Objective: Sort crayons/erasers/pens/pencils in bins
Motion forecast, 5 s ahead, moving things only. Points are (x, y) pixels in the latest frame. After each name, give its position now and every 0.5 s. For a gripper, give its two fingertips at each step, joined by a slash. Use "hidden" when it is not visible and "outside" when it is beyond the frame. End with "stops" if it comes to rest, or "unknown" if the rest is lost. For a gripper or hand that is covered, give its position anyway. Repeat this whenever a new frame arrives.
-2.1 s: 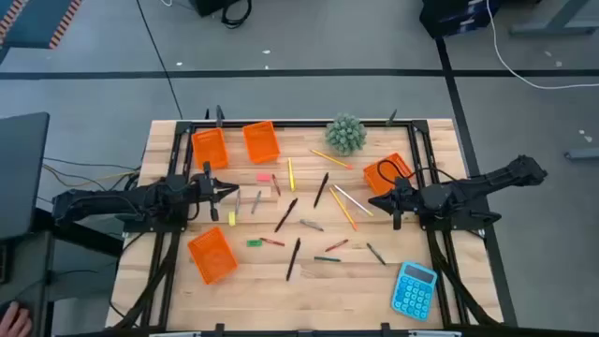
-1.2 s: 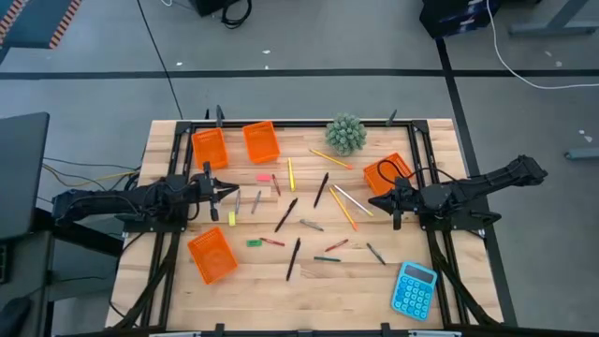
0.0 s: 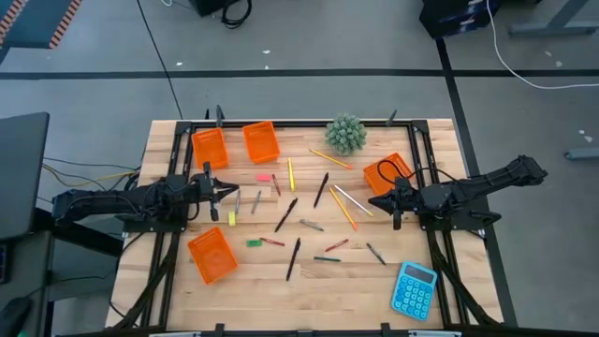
robot's left gripper: (239, 186)/(240, 188) (237, 175)/(237, 177) (222, 136)/(222, 138) (212, 115)/(212, 116) (215, 131)/(215, 132) (252, 170)/(253, 175) (253, 189)/(261, 199) (252, 199)/(259, 205) (250, 196)/(257, 202) (246, 200)/(253, 205) (245, 203)/(253, 208)
robot's right gripper: (368, 200)/(368, 200) (369, 186)/(369, 186) (382, 135)/(382, 135) (405, 83)/(405, 83) (344, 103)/(344, 103) (333, 153)/(333, 153) (357, 161)/(358, 161) stops

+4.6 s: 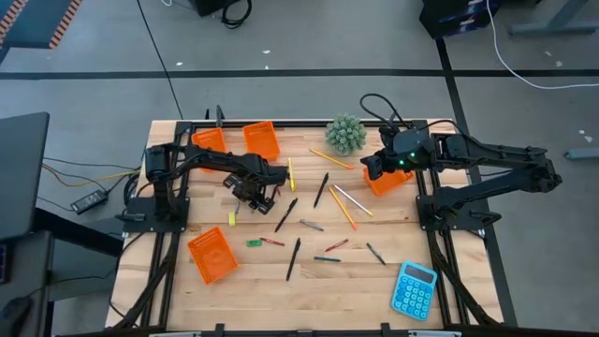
gray crayon: (256, 202) hidden hidden hidden hidden hidden hidden (283, 152) (268, 140) (260, 134) (261, 136)
robot's left gripper: (244, 202)/(251, 207) (245, 202)/(253, 207) (259, 208)/(266, 211) (260, 209)/(267, 213) (261, 208)/(265, 212) (261, 209)/(262, 210) (263, 205)/(264, 206) (280, 168)/(281, 168) (265, 150)/(267, 151) (257, 145)/(258, 146) (257, 153)/(258, 153)
robot's right gripper: (361, 161)/(361, 161) (361, 161)/(361, 161) (362, 162)/(362, 162) (365, 164)/(365, 164) (365, 164)/(365, 164) (366, 160)/(366, 160) (366, 159)/(366, 159) (365, 162)/(365, 162) (365, 163)/(365, 163) (367, 144)/(367, 144) (368, 139)/(368, 139)

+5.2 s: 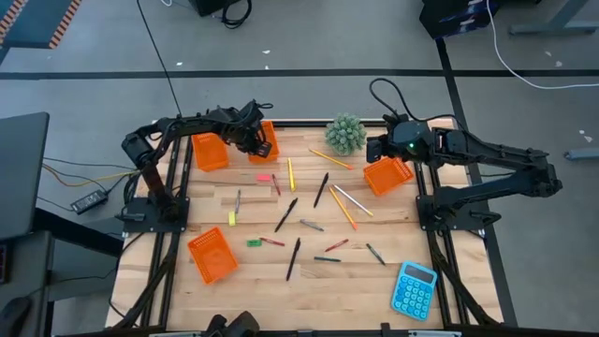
robot's left gripper: (257, 152)/(258, 153) (254, 151)/(258, 152) (257, 143)/(261, 146) (274, 138)/(277, 142) (277, 167)/(274, 173) (266, 179)/(265, 183) (264, 180)/(265, 186) (269, 175)/(267, 185) (270, 170)/(268, 180) (264, 178)/(262, 188) (266, 173)/(265, 182)
robot's right gripper: (368, 139)/(368, 139) (368, 139)/(368, 139) (371, 133)/(372, 133) (376, 137)/(376, 137) (374, 142)/(374, 141) (371, 147)/(371, 147) (371, 146)/(372, 146) (371, 146)/(372, 146) (374, 155)/(374, 155) (375, 162)/(375, 162) (375, 162)/(375, 162)

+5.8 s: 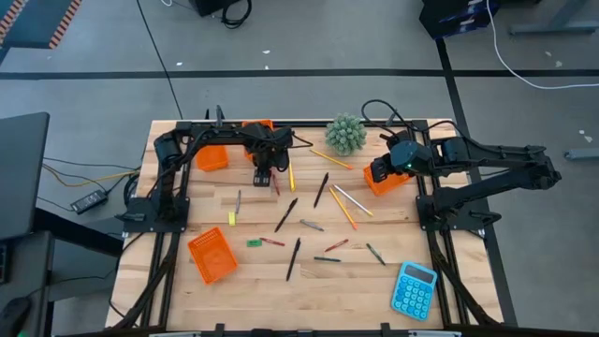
pink eraser: hidden hidden (262, 176) (255, 176) (242, 195) (216, 243) (212, 255) (212, 256) hidden hidden hidden
robot's left gripper: (266, 168)/(266, 176) (267, 172)/(267, 173) (263, 176)/(263, 177) (258, 173)/(258, 174) (243, 197)/(243, 198) (219, 239)/(219, 240) (209, 253)/(209, 254) (213, 252)/(214, 253) (221, 254)/(222, 254) (220, 254)/(223, 258) (214, 251)/(219, 262)
robot's right gripper: (375, 161)/(375, 161) (375, 161)/(375, 161) (375, 161)/(375, 161) (376, 157)/(377, 157) (377, 156)/(377, 156) (375, 166)/(375, 166) (374, 175)/(374, 175) stops

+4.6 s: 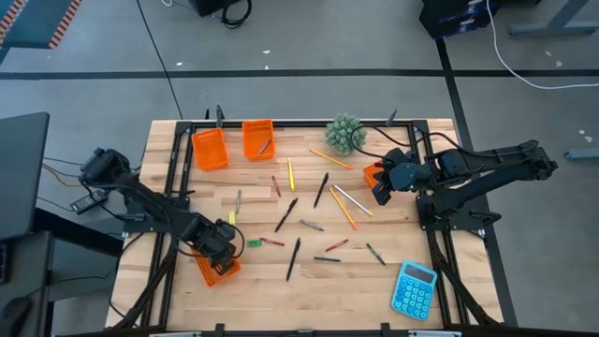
robot's left gripper: (219, 255)/(222, 260) (217, 249)/(221, 260) (228, 210)/(235, 214) (229, 202)/(241, 205) (229, 205)/(244, 210) (224, 212)/(240, 216) (224, 219)/(237, 222) (230, 218)/(239, 221) (236, 219)/(240, 221) (245, 218)/(248, 222) (218, 238)/(219, 242)

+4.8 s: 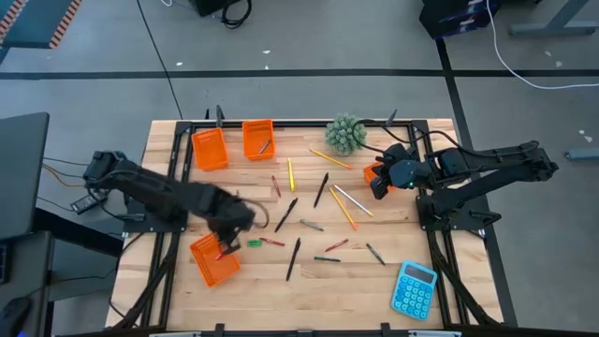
robot's left gripper: (225, 231)/(227, 236) (215, 248)/(218, 253) (217, 261)/(220, 265) (218, 259)/(220, 263) (222, 253)/(225, 257) (221, 261)/(225, 266) (213, 254)/(217, 261) (256, 211)/(261, 215) (294, 191)/(298, 196) (285, 201)/(291, 209) (287, 196)/(295, 204)

